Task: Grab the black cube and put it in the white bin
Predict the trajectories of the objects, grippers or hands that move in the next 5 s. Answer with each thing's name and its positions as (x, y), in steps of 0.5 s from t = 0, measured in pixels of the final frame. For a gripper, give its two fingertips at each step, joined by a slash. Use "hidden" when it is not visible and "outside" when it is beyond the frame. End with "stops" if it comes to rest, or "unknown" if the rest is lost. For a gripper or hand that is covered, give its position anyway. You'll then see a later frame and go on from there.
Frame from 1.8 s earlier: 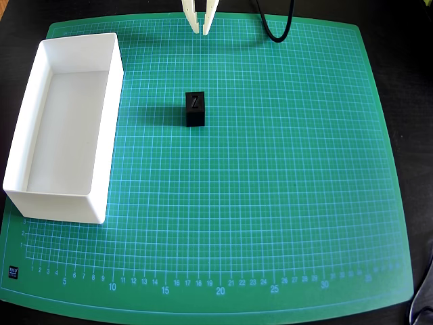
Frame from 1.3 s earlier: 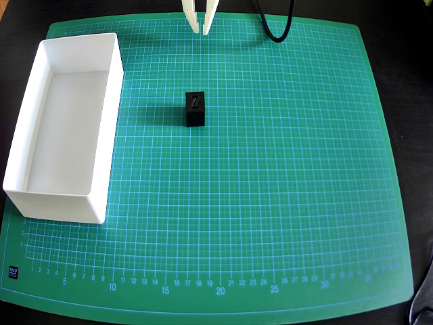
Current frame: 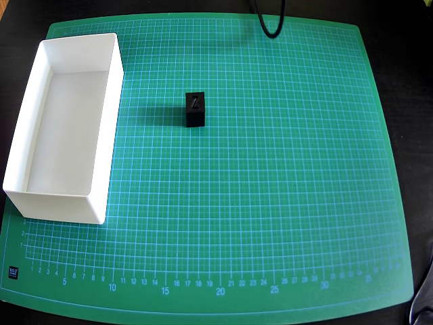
black cube: (196, 109) (196, 109) (196, 109) (196, 109) (196, 109) (200, 108) (204, 106) (204, 106) (204, 106) (208, 108) (201, 63)
white gripper: outside (178, 30)/(223, 32) (170, 64)/(214, 68) (160, 88)/(203, 92) (160, 102)/(203, 105) (170, 103)/(213, 105) (180, 98)/(222, 104) (185, 112)/(226, 121) (180, 112)/(220, 122) (194, 112)/(219, 119) (189, 71)/(214, 75)

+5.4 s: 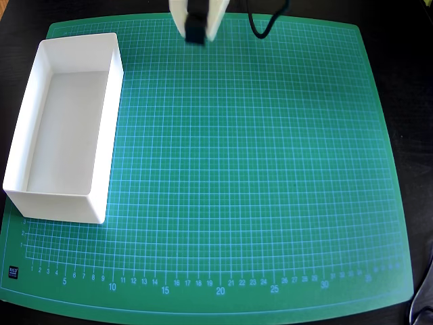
black cube: (196, 27) (119, 14) (56, 35) (53, 71) (50, 107) (47, 135) stops
white gripper: (185, 37)/(210, 40) (106, 20)/(134, 21) (43, 44)/(70, 45) (39, 57)/(69, 60) (36, 70)/(68, 74) (33, 81)/(68, 85) outside outside outside outside (211, 21)/(219, 22)

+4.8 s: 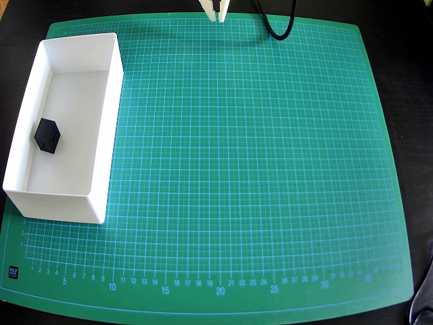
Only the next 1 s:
white gripper: (213, 20)/(221, 22) (207, 21)/(215, 22) (199, 21)/(207, 22)

